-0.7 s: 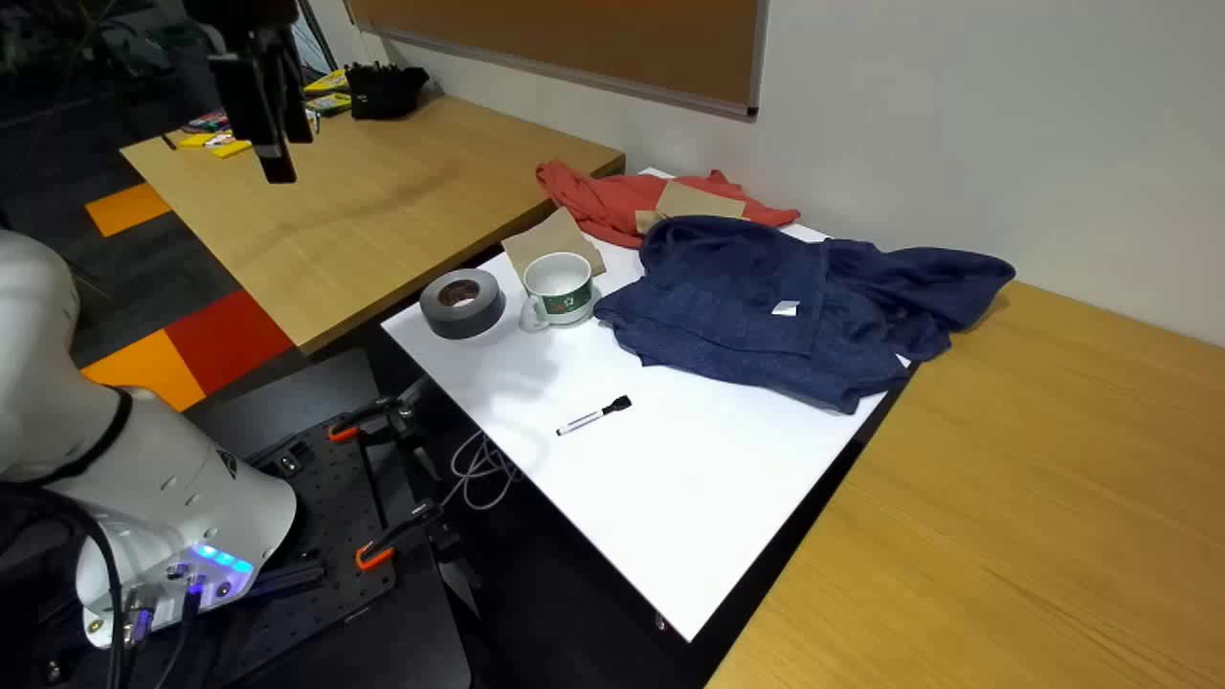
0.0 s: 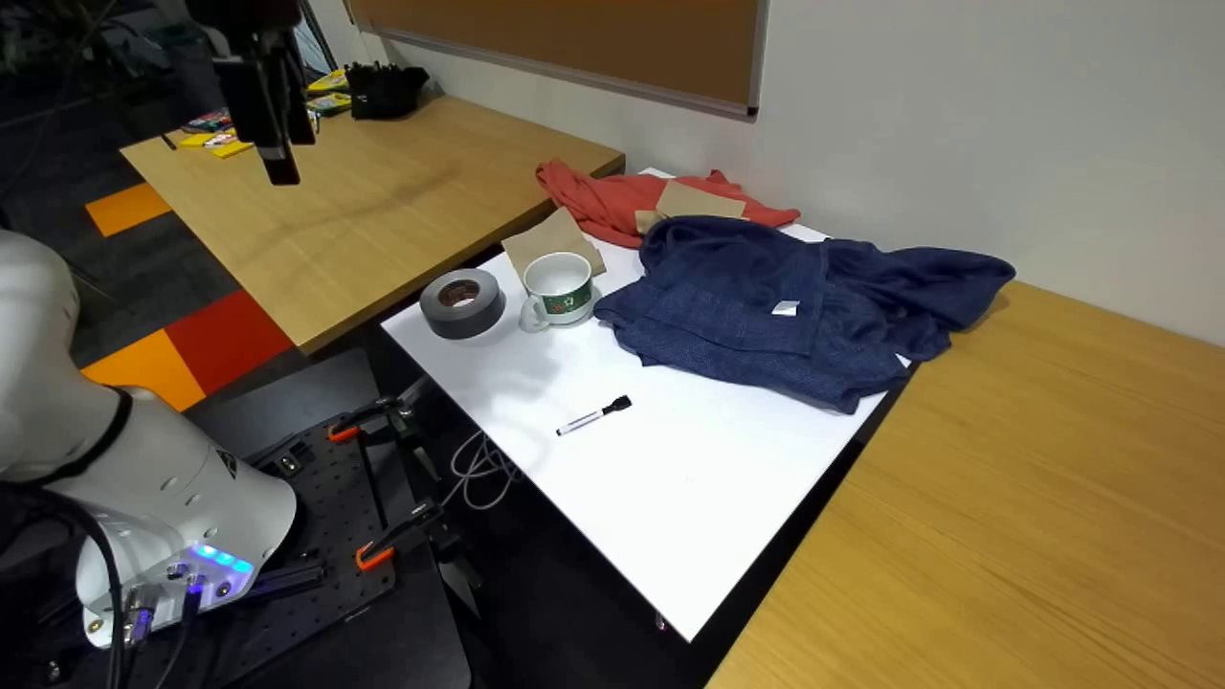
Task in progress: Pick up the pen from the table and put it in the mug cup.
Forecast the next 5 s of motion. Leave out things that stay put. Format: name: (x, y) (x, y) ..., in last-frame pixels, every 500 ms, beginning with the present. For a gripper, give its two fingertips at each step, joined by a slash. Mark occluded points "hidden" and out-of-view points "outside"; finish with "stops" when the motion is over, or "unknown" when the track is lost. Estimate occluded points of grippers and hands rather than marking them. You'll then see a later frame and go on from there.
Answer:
gripper: (293, 181)/(307, 143) (378, 213)/(373, 173) (457, 251)/(443, 213) (477, 275)/(463, 236) (522, 279)/(510, 238) (559, 333)/(547, 293) (569, 371)/(557, 329) (582, 391)/(566, 350) (599, 401)/(575, 363) (613, 417)/(586, 379) (615, 431)/(589, 393)

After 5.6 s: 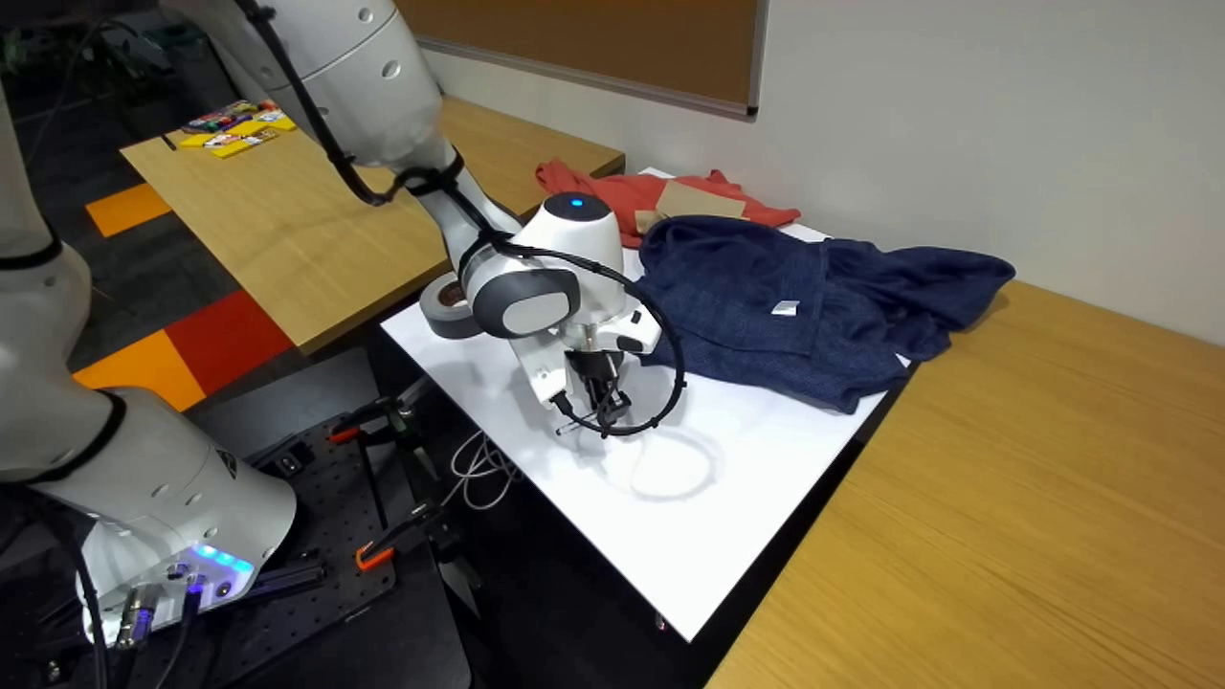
white marker pen with black cap: (593, 417) (585, 356) (576, 296) (562, 236) (543, 209) (534, 207) (538, 221) (545, 247) (550, 267) (554, 278) (557, 283)
gripper: (611, 425)/(600, 409) (613, 412)/(610, 408) (614, 324)/(610, 320) (576, 229)/(571, 226) (546, 200)/(539, 198) (542, 203)/(536, 201) (546, 213)/(540, 212) (554, 228)/(547, 226) (562, 245)/(556, 244) (576, 249)/(547, 243) (586, 236)/(539, 228)

